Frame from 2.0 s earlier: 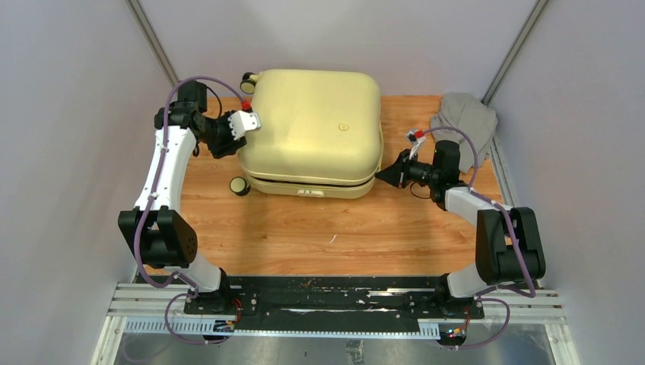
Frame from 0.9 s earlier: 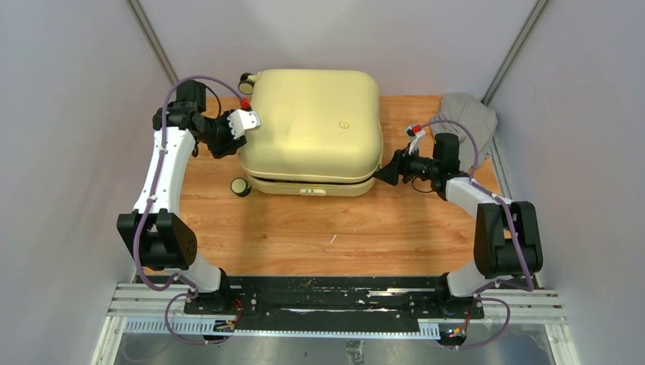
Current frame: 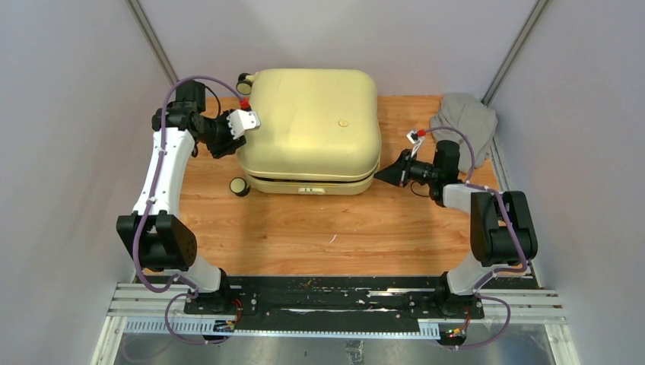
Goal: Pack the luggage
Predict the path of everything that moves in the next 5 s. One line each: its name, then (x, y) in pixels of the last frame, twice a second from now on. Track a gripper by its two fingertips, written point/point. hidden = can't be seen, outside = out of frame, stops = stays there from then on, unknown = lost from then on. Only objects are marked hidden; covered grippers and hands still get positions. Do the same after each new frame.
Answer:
pale yellow hard-shell suitcase: (308, 132) (308, 132) (306, 131) (284, 129) (282, 126) (282, 127) (282, 129) (279, 128) (277, 128) (279, 134) (281, 140)
robot's left gripper: (231, 138)/(235, 151) (231, 138)/(235, 151) (225, 133)/(230, 146) (198, 135)/(206, 147) (208, 150)/(214, 162) (201, 159)/(205, 172) (193, 172)/(195, 177) (201, 160)/(209, 188) (209, 158)/(214, 185) (206, 155)/(210, 176) (201, 146)/(206, 167)
robot's right gripper: (375, 174)/(376, 174) (384, 176)/(384, 176) (379, 167)/(386, 163) (369, 171)/(374, 167) (361, 148)/(366, 144) (358, 160)/(364, 156) (354, 127)/(370, 127) (339, 118)/(350, 117) (341, 124)/(344, 124) (348, 147)/(348, 147) (351, 167)/(357, 167)

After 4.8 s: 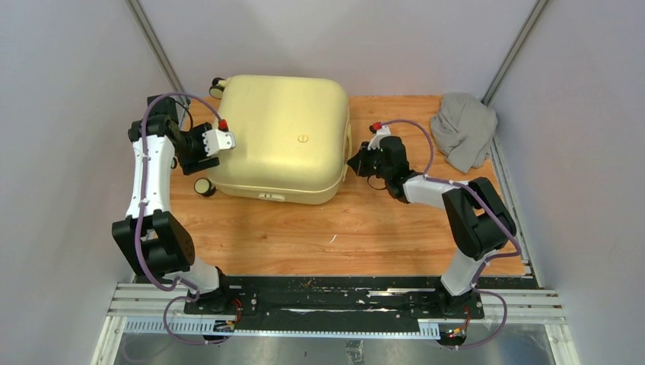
pale yellow hard-shell suitcase: (280, 139) (282, 141) (283, 141) (297, 144) stops
robot's left gripper: (202, 148)/(206, 169) (201, 145)/(207, 171) (199, 140)/(206, 170) (206, 145)/(211, 175) (219, 152)/(221, 182) (218, 157)/(219, 169) stops
robot's right gripper: (350, 163)/(350, 163) (350, 164)/(360, 165) (350, 161)/(353, 162) (366, 157)/(380, 161) (389, 160)/(411, 166) (374, 194)/(386, 195) (361, 190)/(369, 184) (362, 186)/(367, 180) (365, 180)/(366, 179) (368, 181)/(369, 180) (369, 180)/(374, 175)

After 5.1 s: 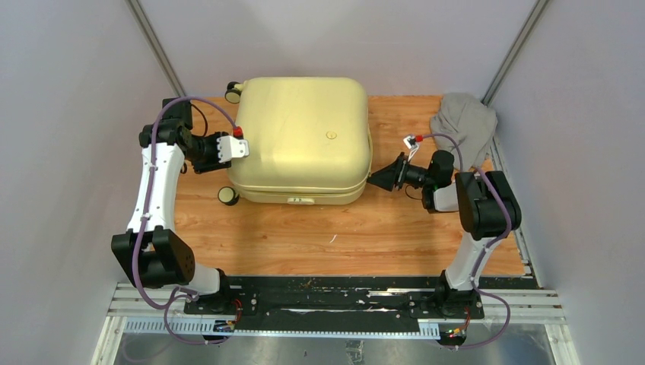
pale yellow hard-shell suitcase: (299, 141) (299, 141) (299, 141) (298, 140) (298, 142) (299, 148) (303, 159) (305, 157) (305, 155) stops
robot's left gripper: (218, 154)/(219, 167) (217, 154)/(219, 167) (217, 154)/(218, 167) (214, 150)/(216, 163) (214, 151)/(216, 164) (214, 155)/(216, 168) (212, 156)/(214, 170) (211, 158)/(216, 171) (202, 131)/(222, 159) (275, 223)/(271, 243) (276, 203)/(273, 217)
robot's right gripper: (368, 179)/(371, 175) (366, 176)/(367, 174) (366, 180)/(366, 178) (365, 180)/(365, 180) (363, 183)/(363, 183) (361, 193)/(361, 193) (351, 218)/(351, 218) (358, 216)/(358, 216) (355, 217)/(360, 215) (364, 211)/(373, 208) (370, 205)/(383, 201)

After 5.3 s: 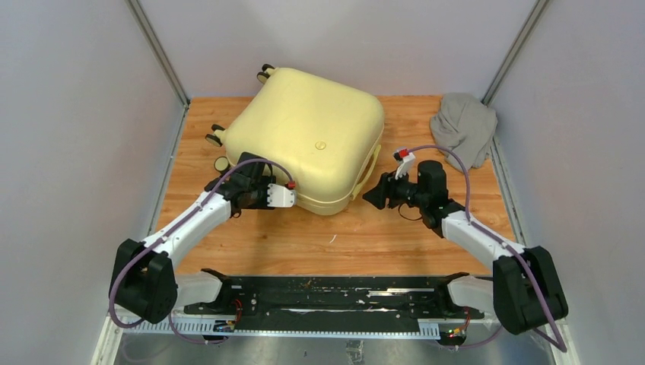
pale yellow hard-shell suitcase: (305, 140) (305, 140) (306, 139) (309, 137) (316, 137) stops
robot's left gripper: (253, 185)/(253, 198) (262, 184)/(263, 198) (268, 179)/(270, 193) (267, 168)/(270, 181) (271, 138)/(277, 150) (282, 190)/(277, 205) (305, 220)/(300, 223) (322, 211)/(321, 212) (329, 213)/(328, 213) (292, 196)/(281, 212) (244, 138)/(243, 164)
robot's right gripper: (364, 195)/(373, 190) (348, 199)/(355, 192) (345, 201)/(346, 199) (350, 197)/(350, 197) (348, 206)/(348, 206) (343, 212)/(343, 212) (345, 211)/(345, 211) (342, 213)/(342, 213) (328, 217)/(328, 217) (325, 219)/(339, 211) (378, 195)/(394, 200)

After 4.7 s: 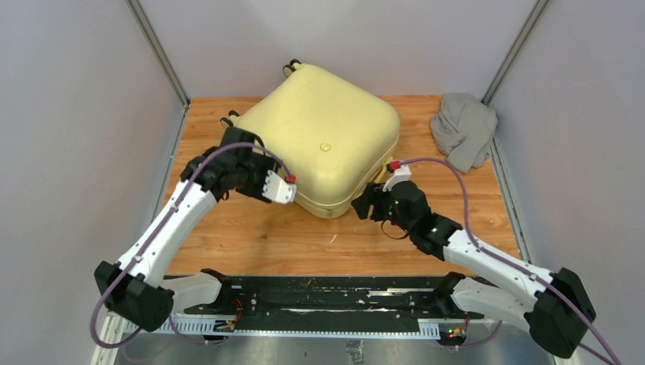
pale yellow hard-shell suitcase: (317, 139) (317, 139) (317, 139) (323, 133) (322, 129) (321, 128) (320, 127) stops
robot's left gripper: (266, 164)/(261, 184) (235, 125)/(236, 154) (234, 115)/(234, 144) (238, 121)/(234, 148) (240, 133)/(239, 148) (238, 135)/(238, 148) (237, 136)/(239, 150) stops
robot's right gripper: (353, 201)/(369, 199) (378, 184)/(392, 191) (374, 180)/(378, 182) (389, 163)/(389, 163) (382, 144)/(396, 149) (383, 184)/(395, 186) (372, 182)/(383, 179) (371, 175)/(378, 172) (374, 171)/(374, 171) (371, 175)/(380, 172) (372, 171)/(381, 168)

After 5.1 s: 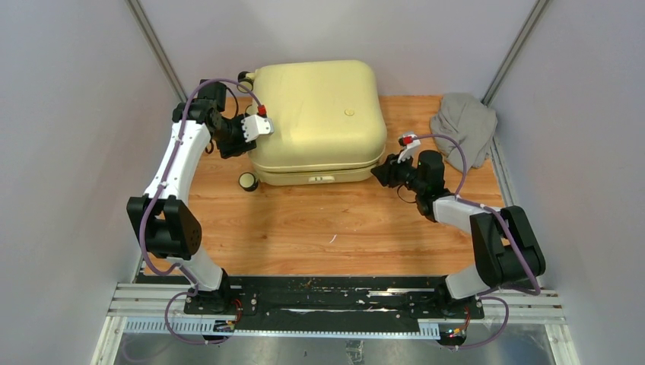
robot's right gripper: (372, 169)/(377, 167) (373, 167)/(373, 167) (373, 168)/(373, 168) (375, 168)/(388, 163) (372, 166)/(376, 164) (374, 163)/(378, 161) (377, 160)/(377, 160) stops

